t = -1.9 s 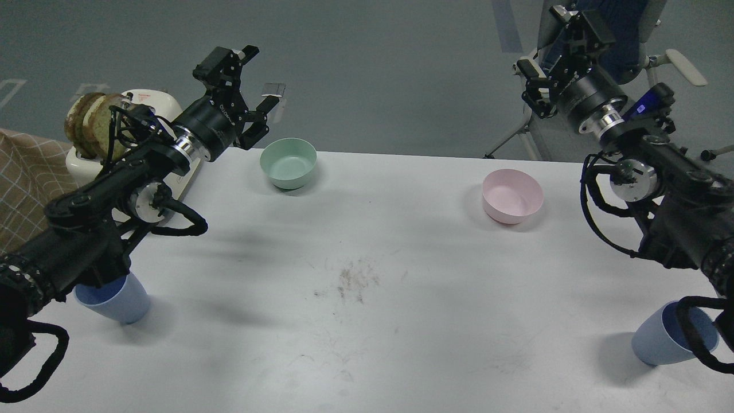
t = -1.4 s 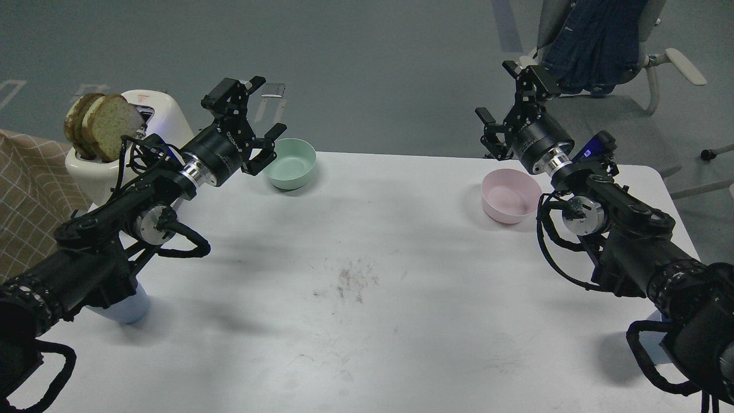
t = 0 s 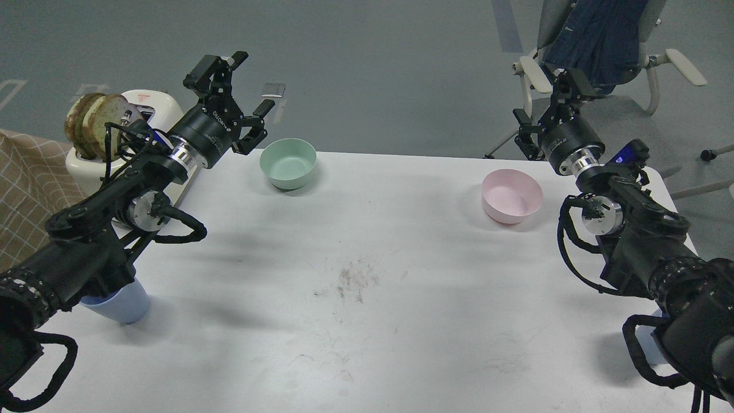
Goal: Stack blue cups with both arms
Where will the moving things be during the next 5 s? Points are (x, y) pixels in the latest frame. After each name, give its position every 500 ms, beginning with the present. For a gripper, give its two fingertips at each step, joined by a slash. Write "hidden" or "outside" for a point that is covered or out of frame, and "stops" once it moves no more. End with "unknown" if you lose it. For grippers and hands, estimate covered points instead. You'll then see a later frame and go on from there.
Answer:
blue cup: (112, 291) (112, 291) (112, 291) (112, 291) (112, 291) (112, 291) (112, 291) (110, 286) (161, 226) (282, 229) (379, 252)
robot's left gripper: (241, 55)/(268, 99) (241, 52)/(269, 96) (239, 47)/(267, 91) (218, 19)/(215, 55) (119, 204)/(80, 189) (96, 270)/(58, 256) (97, 279)/(76, 272) (96, 275)/(96, 275) (119, 210)/(119, 210) (276, 193)/(276, 193) (381, 225)/(381, 225)
robot's right gripper: (546, 70)/(517, 111) (547, 66)/(517, 107) (547, 65)/(517, 106) (544, 62)/(515, 103) (546, 68)/(519, 109) (547, 71)/(521, 113) (542, 75)/(516, 116) (540, 80)/(514, 121) (543, 41)/(515, 86) outside/(513, 4) outside

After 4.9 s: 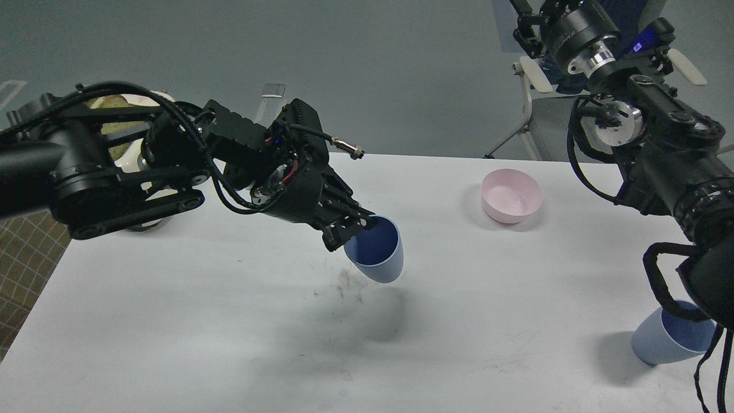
blue cup: (375, 249) (396, 268) (406, 282) stops
blue cup: (673, 333) (673, 333) (673, 333) (673, 333) (673, 333) (673, 333) (673, 333) (673, 333) (673, 333) (674, 335) (650, 279)
robot's left gripper: (369, 223)/(369, 223) (402, 242)/(402, 242) (412, 266)/(411, 264) (415, 287)/(409, 250) (471, 218)/(446, 177) outside/(342, 8) outside/(323, 16) outside/(331, 24) outside/(329, 24) stops
robot's right gripper: outside outside/(512, 5) outside/(513, 12) outside/(514, 20) outside/(530, 17) outside/(615, 34) outside outside (702, 325)/outside (700, 337)/(700, 337) (690, 305)/(690, 305)

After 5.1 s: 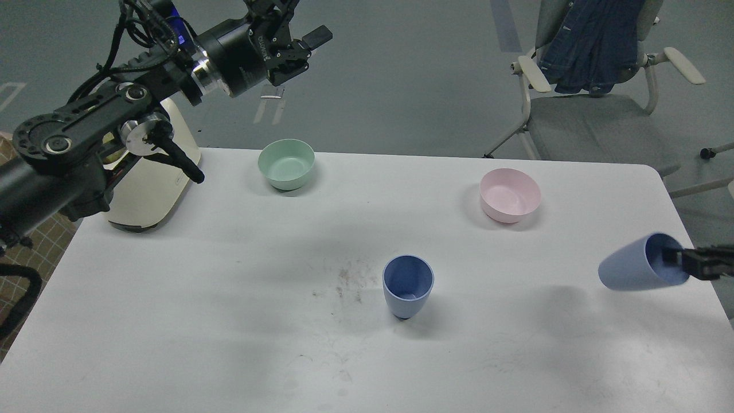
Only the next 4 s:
blue cup: (643, 263) (536, 186) (446, 205) (430, 240) (419, 262) (421, 263) (410, 272) (407, 277) (414, 276)
robot's left gripper: outside/(327, 28) outside/(326, 30) outside/(325, 32) outside/(324, 32) outside/(316, 27) outside/(314, 26) outside/(314, 25) outside/(307, 27) (279, 30)/(295, 79)
robot's right gripper: (677, 273)/(677, 273) (545, 174)/(545, 174) (456, 186)/(456, 186) (442, 220)/(442, 220) (430, 241)/(430, 241) (429, 238)/(429, 238) (419, 252)/(433, 224) (400, 106)/(433, 104) (498, 12)/(483, 61)

